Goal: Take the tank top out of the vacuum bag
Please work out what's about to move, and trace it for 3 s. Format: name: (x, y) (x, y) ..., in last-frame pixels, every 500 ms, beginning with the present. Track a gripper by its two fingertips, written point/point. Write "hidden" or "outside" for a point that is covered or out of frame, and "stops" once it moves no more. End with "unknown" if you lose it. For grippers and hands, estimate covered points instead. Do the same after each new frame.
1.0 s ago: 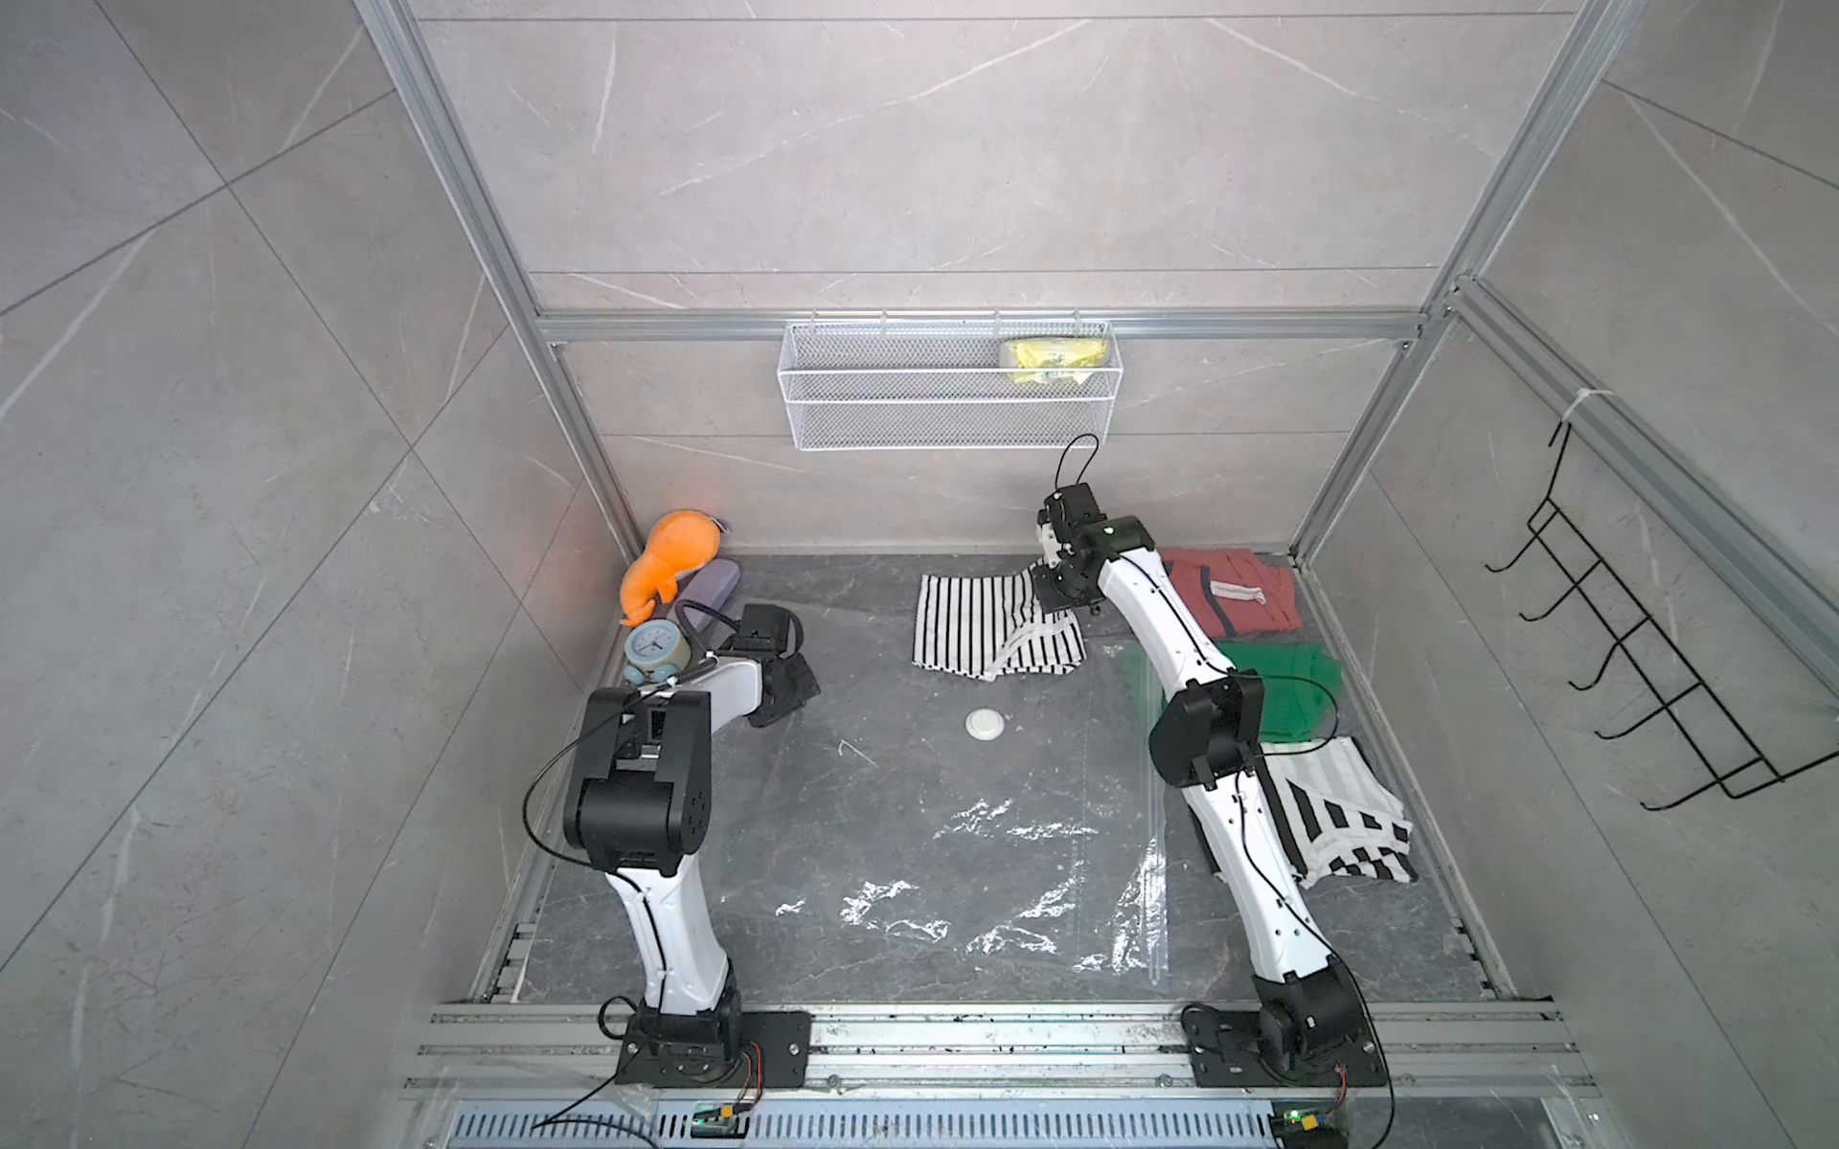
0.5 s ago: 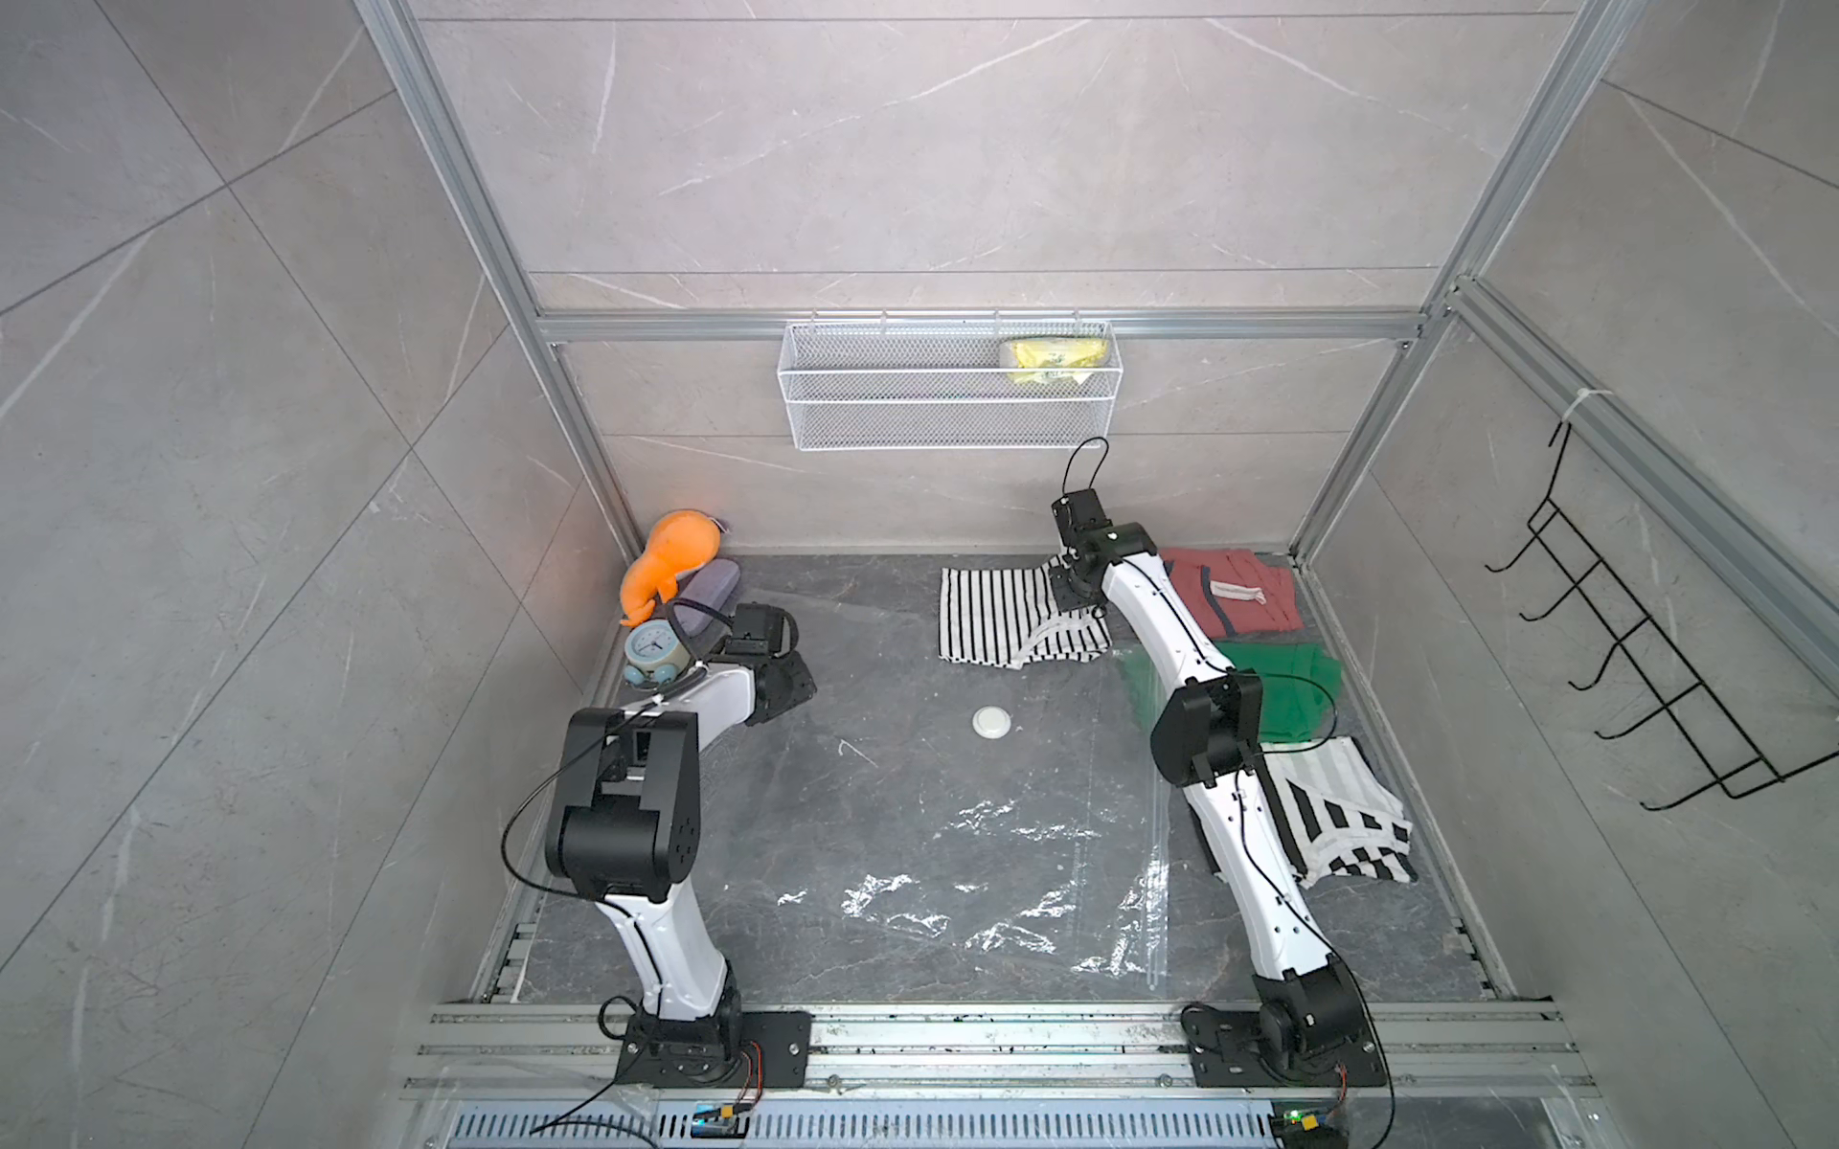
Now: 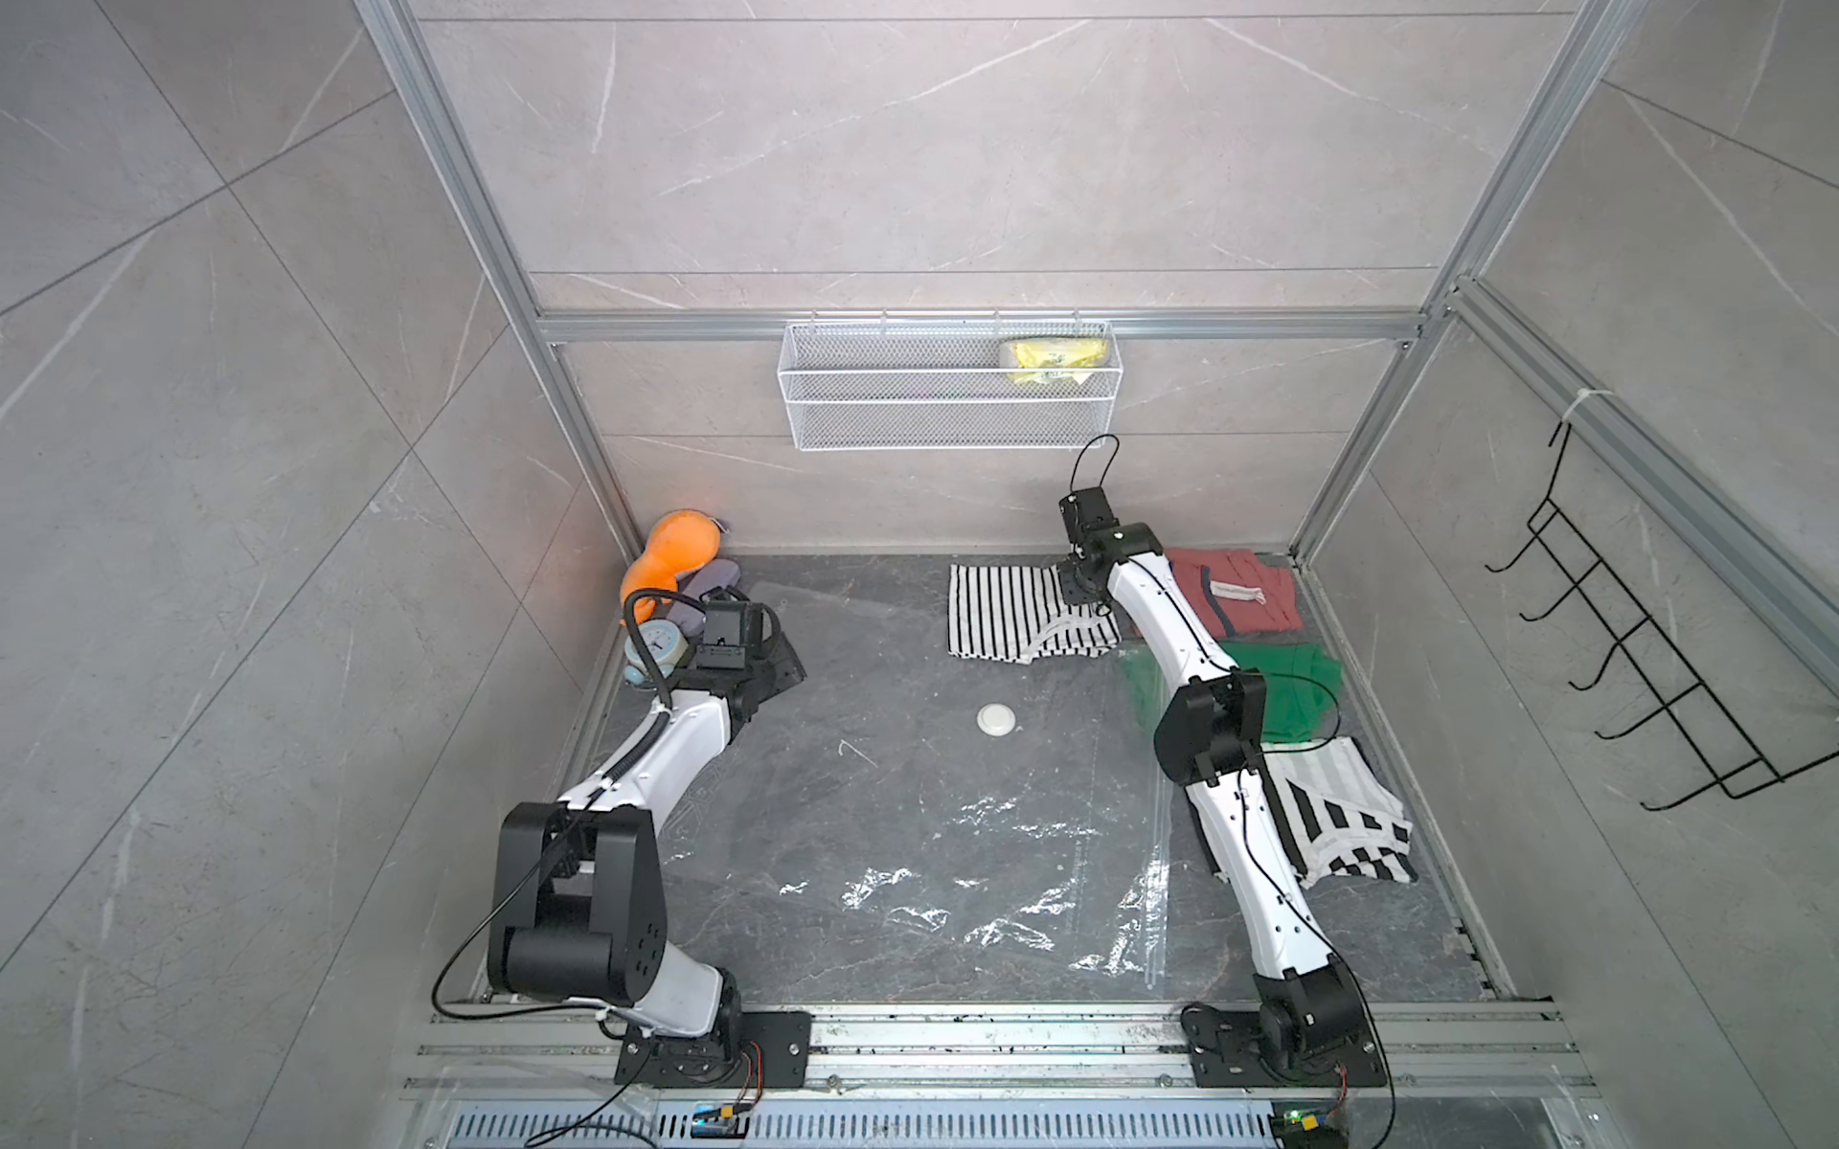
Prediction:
robot's left gripper: (750, 678)/(789, 658) (669, 705)/(739, 669) (671, 756)/(743, 737) (693, 748)/(763, 738) (690, 722)/(759, 713) (690, 728)/(759, 719) unknown
robot's right gripper: (1080, 588)/(1102, 583) (1092, 559)/(1153, 548) (1159, 719)/(1236, 714) (1163, 724)/(1238, 725) (1171, 690)/(1243, 693) (1165, 694)/(1235, 695) unknown

